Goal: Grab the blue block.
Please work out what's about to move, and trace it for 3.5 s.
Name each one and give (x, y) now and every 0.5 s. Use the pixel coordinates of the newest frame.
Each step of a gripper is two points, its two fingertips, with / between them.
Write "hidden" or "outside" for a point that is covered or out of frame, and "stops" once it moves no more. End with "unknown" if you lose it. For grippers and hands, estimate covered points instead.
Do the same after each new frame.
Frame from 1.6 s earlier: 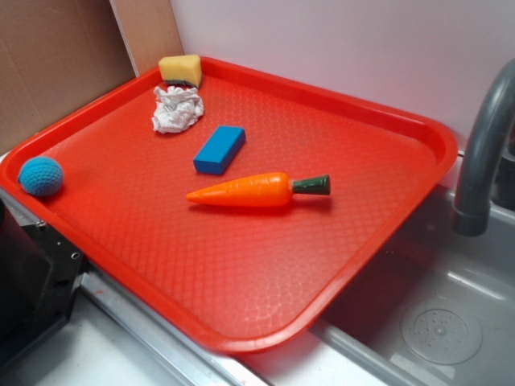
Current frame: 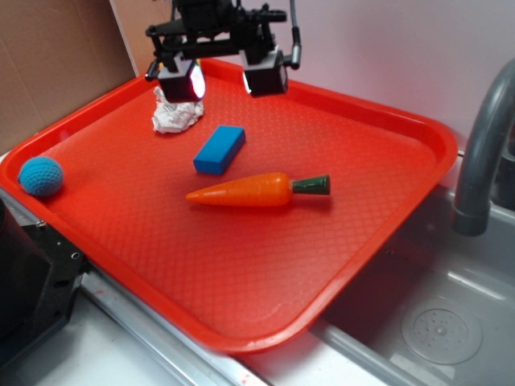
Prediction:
blue block: (220, 150) (220, 150) (220, 150) (214, 154) (186, 115) (142, 21) (125, 0) (121, 0)
robot's right gripper: (204, 107)/(266, 99) (196, 138)/(253, 137) (199, 157)/(253, 161) (224, 157)/(264, 160) (192, 124)/(230, 130) (155, 26)/(191, 36) (140, 1)/(176, 12) outside/(164, 4)

